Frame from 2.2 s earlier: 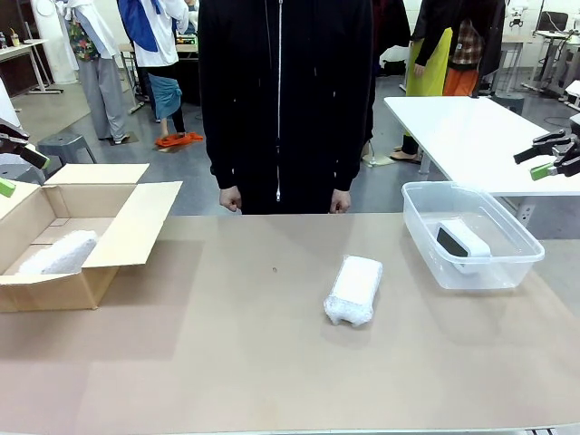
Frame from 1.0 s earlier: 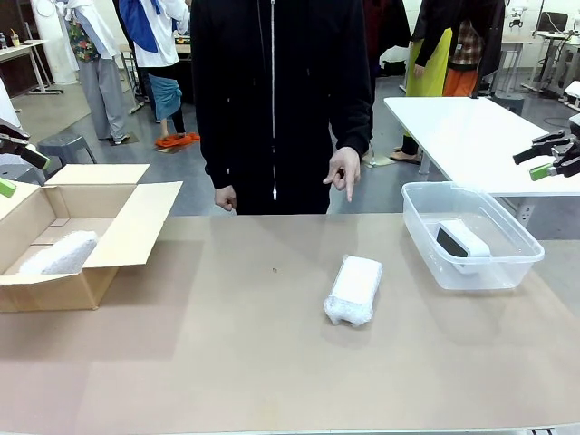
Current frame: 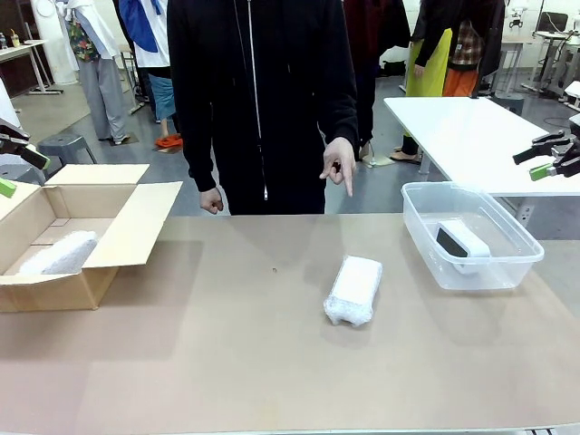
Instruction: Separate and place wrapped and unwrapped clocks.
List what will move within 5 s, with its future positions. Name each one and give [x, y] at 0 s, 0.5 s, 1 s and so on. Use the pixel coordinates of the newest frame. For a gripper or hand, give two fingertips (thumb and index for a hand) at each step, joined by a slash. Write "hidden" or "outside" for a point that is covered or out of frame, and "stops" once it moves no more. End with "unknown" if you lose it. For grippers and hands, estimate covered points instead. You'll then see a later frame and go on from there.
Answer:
hand on the left: [221, 209]/[215, 213] [234, 212]/[229, 214] [239, 213]/[233, 215] [237, 211]/[231, 213] stops
robot's left gripper: [12, 193]/[44, 166] [12, 193]/[44, 166] [25, 181]/[53, 156] [72, 167]/[80, 151] [127, 176]/[125, 160] [176, 189]/[164, 173] [230, 190]/[210, 175] [267, 204]/[246, 191] [285, 212]/[263, 199] stops

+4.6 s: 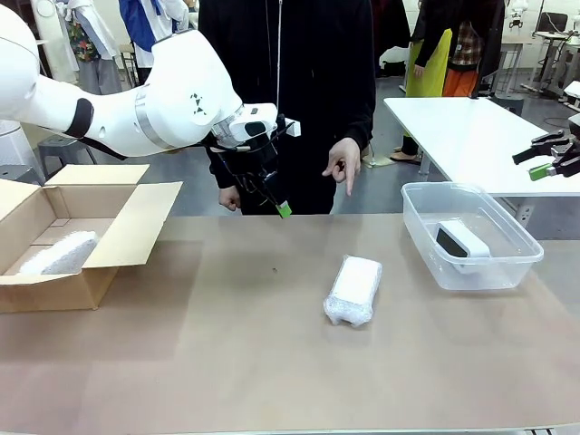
robot's left gripper: [286, 214]/[264, 201] [286, 214]/[264, 201] [287, 215]/[264, 203] [313, 220]/[284, 213] [344, 229]/[309, 219] [370, 250]/[333, 240] [370, 262]/[334, 252] [387, 275]/[349, 265] [389, 279]/[350, 267] [384, 280]/[345, 267] [384, 284]/[345, 268]

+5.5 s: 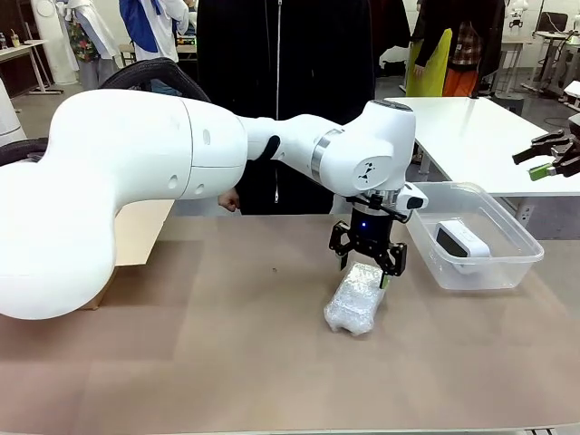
bubble-wrapped clock: [356, 298] [355, 298] [355, 298] [353, 298] [349, 300] [344, 300] [342, 294] [335, 262] [324, 240] [318, 232] [318, 234]
robot's left gripper: [384, 285]/[345, 268] [388, 286]/[349, 268] [385, 293]/[346, 275] [385, 296]/[347, 281] [377, 300]/[348, 284] [365, 299]/[353, 292] [357, 291]/[357, 290] [366, 261]/[343, 247] [343, 235]/[337, 231] [350, 236]/[324, 217] [351, 237]/[324, 218]

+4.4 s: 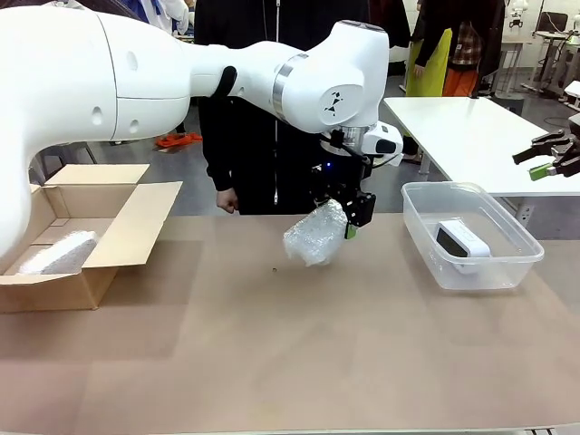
bubble-wrapped clock: [318, 232] [318, 233] [318, 234] [318, 234] [316, 232] [305, 222] [273, 221] [209, 231] [155, 234] [114, 222] [100, 215]
robot's left gripper: [343, 232]/[330, 223] [351, 237]/[324, 218] [351, 237]/[324, 218] [351, 237]/[324, 218] [351, 237]/[324, 218] [348, 231]/[320, 213] [309, 219]/[277, 203] [236, 228]/[201, 216] [177, 225]/[141, 216] [132, 208]/[96, 203] [128, 203]/[92, 200]

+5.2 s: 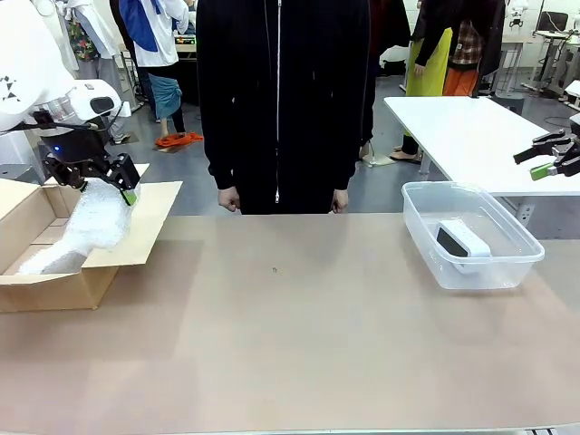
bubble-wrapped clock: [101, 214] [102, 214] [96, 211] [78, 206] [46, 205] [42, 206] [53, 211] [57, 219] [61, 224] [51, 243] [49, 247]
robot's left gripper: [129, 202]/[92, 200] [130, 202]/[94, 200] [130, 202]/[94, 200] [96, 187]/[59, 189] [59, 187]/[23, 186] [67, 195]/[34, 192] [77, 203]/[46, 201] [81, 213]/[51, 211] [81, 213]/[46, 211] [81, 212]/[45, 211] [80, 199]/[43, 196]

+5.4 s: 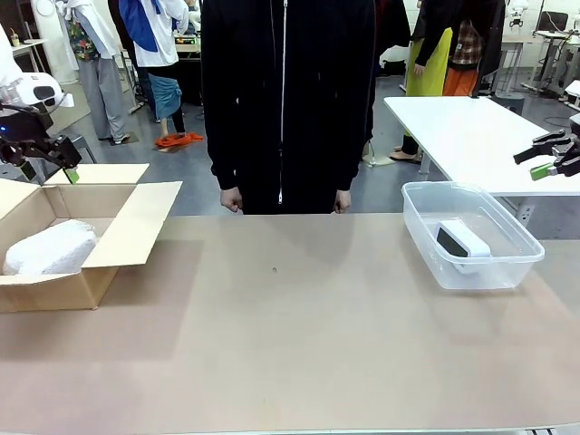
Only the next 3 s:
robot's left gripper: [71, 182]/[33, 179] [63, 168]/[22, 166] stops

